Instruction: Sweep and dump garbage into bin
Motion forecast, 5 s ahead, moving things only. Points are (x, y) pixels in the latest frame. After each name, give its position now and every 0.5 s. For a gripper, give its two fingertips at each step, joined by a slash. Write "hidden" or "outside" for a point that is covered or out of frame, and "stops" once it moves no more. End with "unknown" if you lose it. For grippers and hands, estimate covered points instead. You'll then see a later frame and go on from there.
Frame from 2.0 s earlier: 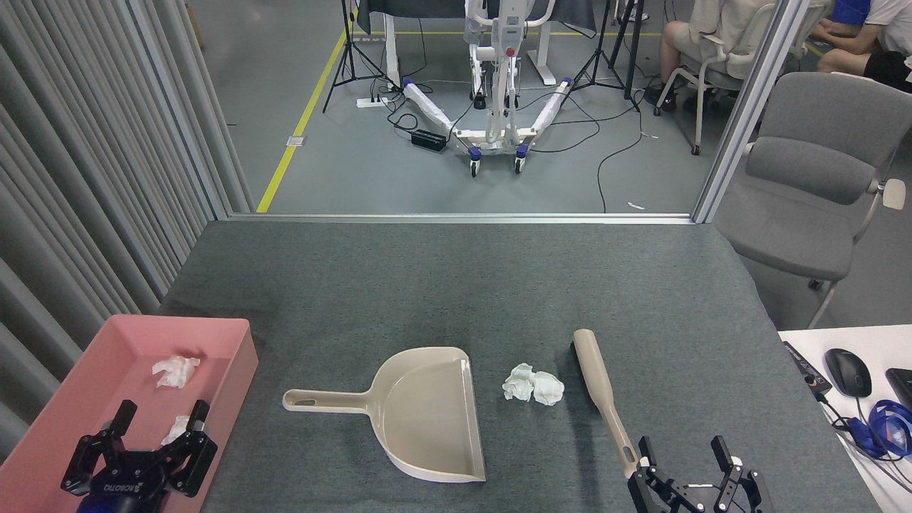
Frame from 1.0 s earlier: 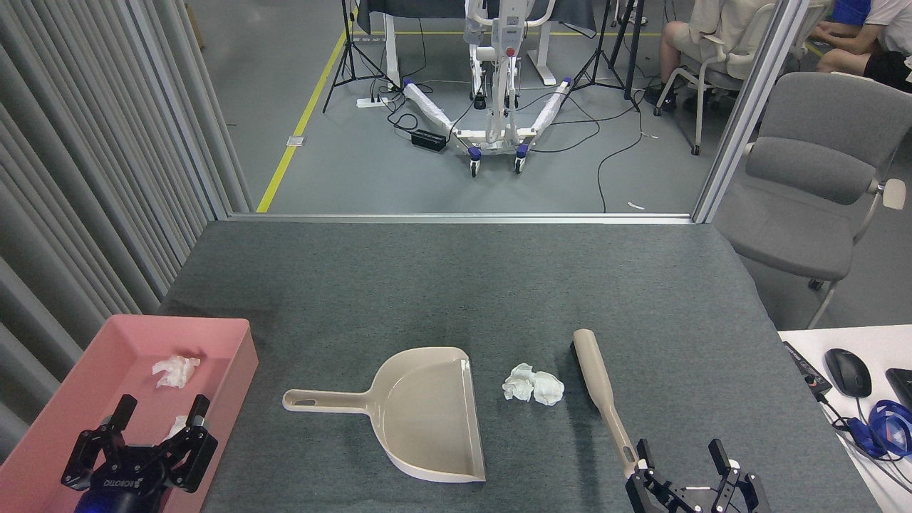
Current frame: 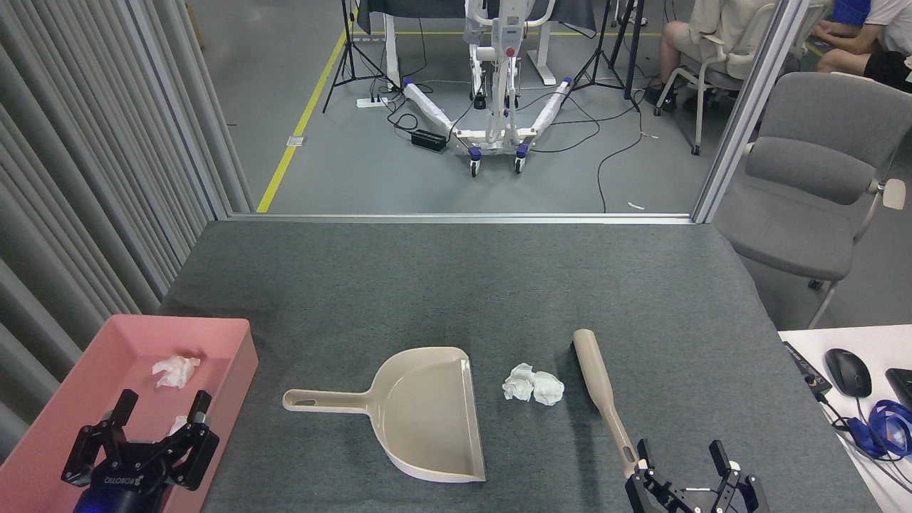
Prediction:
robot's left gripper: (128, 389)/(196, 388) (130, 389)/(198, 388) (130, 388)/(198, 388) (148, 386)/(213, 394) stops
robot's right gripper: (713, 440)/(647, 439) (688, 443)/(625, 442) (672, 445)/(610, 443) (663, 447)/(602, 443) (657, 446)/(597, 440) (656, 445)/(596, 439) (655, 446)/(596, 439) (657, 443)/(600, 437) (649, 437)/(609, 433) (639, 434)/(619, 432) (632, 433)/(623, 432)

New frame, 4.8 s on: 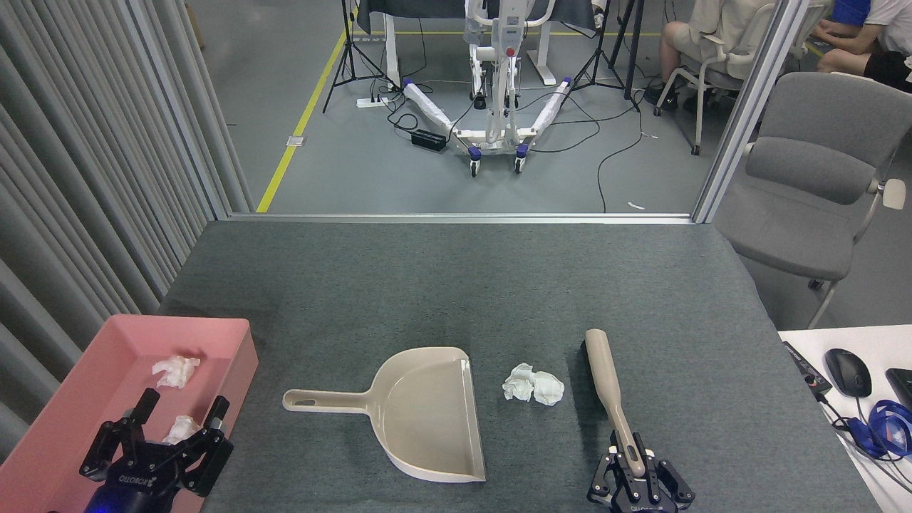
beige hand brush: (608, 395) (604, 396) (599, 398) (575, 402) (570, 405) (571, 406) (568, 407) (559, 408) (543, 413) (523, 419) (489, 421)
crumpled white paper ball: (519, 382) (519, 382) (519, 382) (516, 381) (512, 380) (512, 380) (509, 380) (501, 379) (488, 380) (469, 381) (428, 387)
crumpled white paper ball: (547, 388) (547, 388) (547, 388) (542, 388) (537, 389) (537, 389) (534, 390) (524, 390) (507, 397) (485, 404) (449, 409)
robot's left gripper: (151, 388)/(216, 393) (150, 391)/(213, 395) (152, 396)/(215, 402) (261, 415)/(298, 415) (308, 437)/(331, 421) (312, 420)/(332, 401) (301, 410)/(312, 386) (297, 401)/(301, 378) (306, 403)/(308, 384) (307, 387)/(309, 375) (308, 383)/(309, 382)
robot's right gripper: (632, 433)/(622, 432) (627, 433)/(619, 433) (621, 436)/(613, 436) (600, 441)/(593, 441) (596, 443)/(588, 444) (598, 444)/(590, 445) (595, 445)/(587, 446) (588, 445)/(580, 445) (571, 455)/(563, 456) (551, 458)/(544, 459) (517, 460)/(511, 462)

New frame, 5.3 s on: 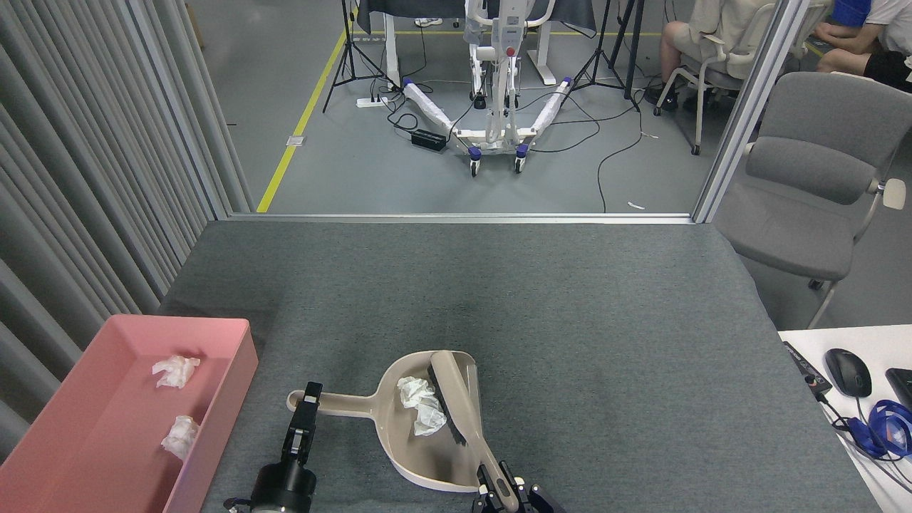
beige dustpan: (413, 418) (419, 421) (419, 422) (415, 418) (415, 408) (406, 393) (321, 355) (198, 325) (107, 344) (45, 358) (21, 354)
beige hand brush: (466, 422) (430, 426) (417, 419) (437, 404) (523, 398) (619, 401) (631, 411) stops
crumpled white paper ball: (415, 392) (401, 402) hidden (402, 399) (403, 387) (395, 371) (312, 337) (187, 309) (93, 328) (67, 352) (123, 371)
crumpled white paper ball: (429, 416) (411, 431) (405, 434) (402, 430) (401, 420) (393, 406) (309, 372) (185, 344) (90, 363) (59, 388) (110, 399)
robot's left gripper: (311, 388)/(311, 388) (317, 392)/(317, 392) (315, 392)/(315, 392) (310, 392)/(310, 392) (309, 387)/(309, 387) (299, 365)/(299, 365) (205, 340)/(205, 340) (43, 315)/(43, 315) outside outside outside
robot's right gripper: (494, 463)/(491, 464) (457, 471)/(457, 471) (444, 468)/(444, 468) (457, 453)/(457, 453) (559, 436)/(559, 436) (643, 445)/(643, 445) (658, 453)/(658, 453) (654, 452)/(653, 452) (659, 453)/(647, 453) (672, 453)/(645, 452) (679, 454)/(640, 453)

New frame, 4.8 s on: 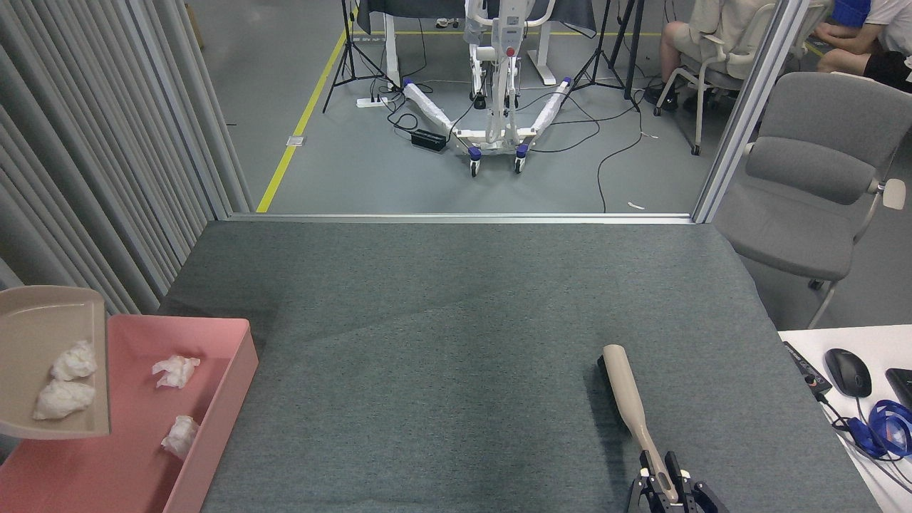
beige dustpan: (20, 359) (23, 349) (160, 310) (295, 349) (382, 390) (417, 415) (436, 412) (433, 412) stops
crumpled white paper ball: (74, 362) (177, 382) (185, 386) stops
crumpled white paper ball: (63, 399) (161, 399) (146, 409) (137, 413) stops
robot's left gripper: outside outside outside (174, 330)/(174, 330) (266, 365)/(266, 365) (307, 383)/(307, 383) (332, 377)/(332, 377) (328, 383)/(332, 372) (323, 404)/(333, 377) (322, 428)/(334, 399) (294, 453)/(315, 430)
robot's right gripper: (676, 454)/(642, 453) (680, 451)/(641, 450) (684, 444)/(640, 442) (695, 439)/(632, 437) (696, 435)/(632, 433) (701, 435)/(636, 434) (705, 435)/(640, 430) (704, 435)/(640, 430) (704, 423)/(639, 420) (712, 414)/(646, 410) (713, 409)/(647, 404)

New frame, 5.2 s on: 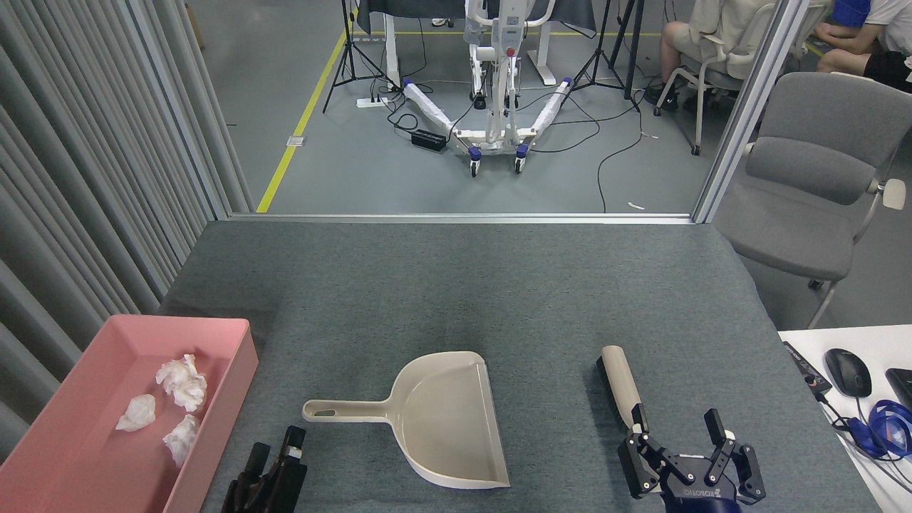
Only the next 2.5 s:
robot's left gripper: (256, 439)/(286, 424) (206, 384)/(256, 389) (189, 367)/(245, 379) (176, 362)/(233, 377) (183, 371)/(239, 388) (187, 367)/(248, 376)
robot's right gripper: (709, 409)/(642, 404) (729, 409)/(661, 403) (716, 387)/(650, 382) (713, 387)/(651, 380) (719, 388)/(655, 388) (731, 396)/(665, 396)

